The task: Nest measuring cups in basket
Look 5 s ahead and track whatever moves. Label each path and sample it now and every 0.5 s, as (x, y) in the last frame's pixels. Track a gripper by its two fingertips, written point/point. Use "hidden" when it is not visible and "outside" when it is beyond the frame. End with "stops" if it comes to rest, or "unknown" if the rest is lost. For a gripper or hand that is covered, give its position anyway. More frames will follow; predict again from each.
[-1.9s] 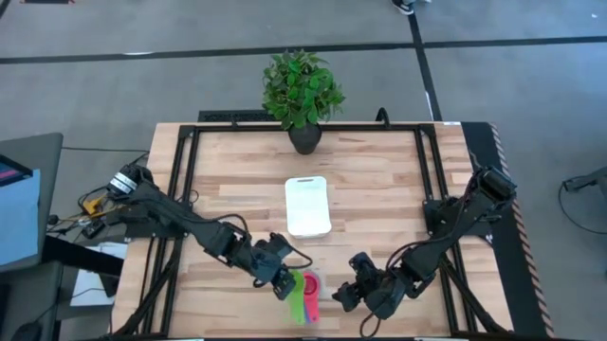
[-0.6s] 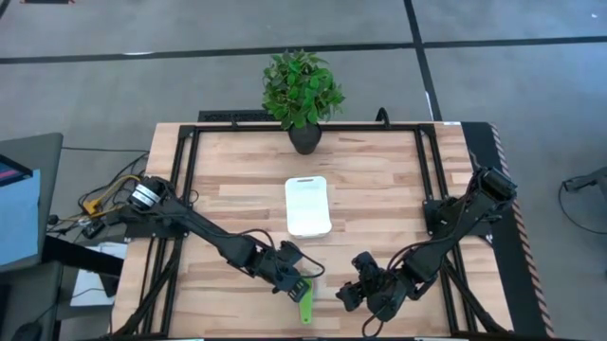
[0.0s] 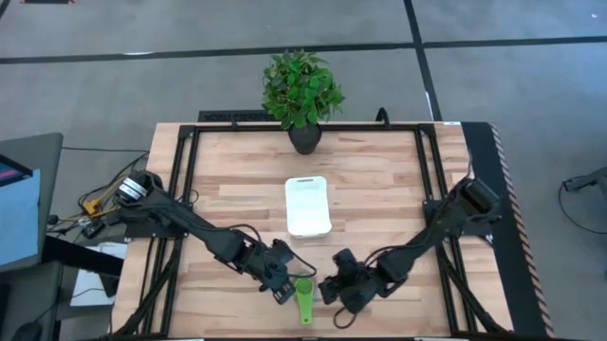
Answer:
green measuring cup: (304, 297) (304, 297) (304, 297) (306, 296) (310, 295) (317, 289) (320, 274) (317, 252) (312, 235) (310, 218) (309, 211)
stack of colourful measuring cups: (304, 296) (304, 296) (304, 296) (305, 295) (307, 294) (310, 288) (311, 271) (307, 250) (302, 231) (301, 215) (302, 209)
robot's left gripper: (286, 278)/(290, 283) (275, 283)/(278, 289) (283, 282)/(286, 288) (288, 283)/(291, 288) (287, 284)/(291, 289) (278, 275)/(280, 278) (260, 231)/(262, 233) (255, 229)/(257, 231) (254, 230)/(256, 232) (252, 233)/(254, 235) (249, 233)/(251, 235)
robot's right gripper: (318, 287)/(330, 280) (303, 293)/(319, 284) (301, 289)/(317, 282) (305, 286)/(315, 281) (309, 283)/(312, 281) (316, 279)/(319, 277) (318, 260)/(321, 258) (314, 237)/(317, 235) (311, 222)/(314, 221) (309, 204)/(313, 203) (311, 187)/(315, 186)

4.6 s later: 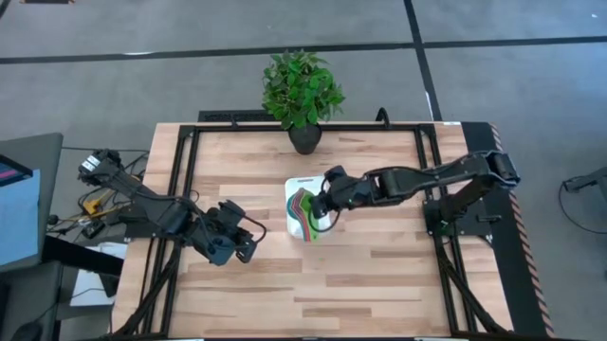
green measuring cup: (309, 214) (309, 210) (308, 206) stops
robot's left gripper: (251, 233)/(254, 236) (249, 233)/(251, 235) (248, 233)/(250, 236) (251, 224)/(253, 227) (269, 197)/(271, 199) (291, 173)/(291, 173) (274, 177)/(274, 177) (255, 189)/(255, 189) (243, 188)/(243, 188) (238, 192)/(238, 192) (239, 208)/(239, 208)
robot's right gripper: (309, 201)/(312, 200) (311, 187)/(315, 186) (310, 196)/(314, 194) (305, 193)/(317, 190) (333, 181)/(337, 173) (372, 166)/(372, 166) (390, 183)/(390, 183) (391, 194)/(390, 194) (386, 201)/(386, 201) (384, 212)/(383, 211) (384, 216)/(383, 214)

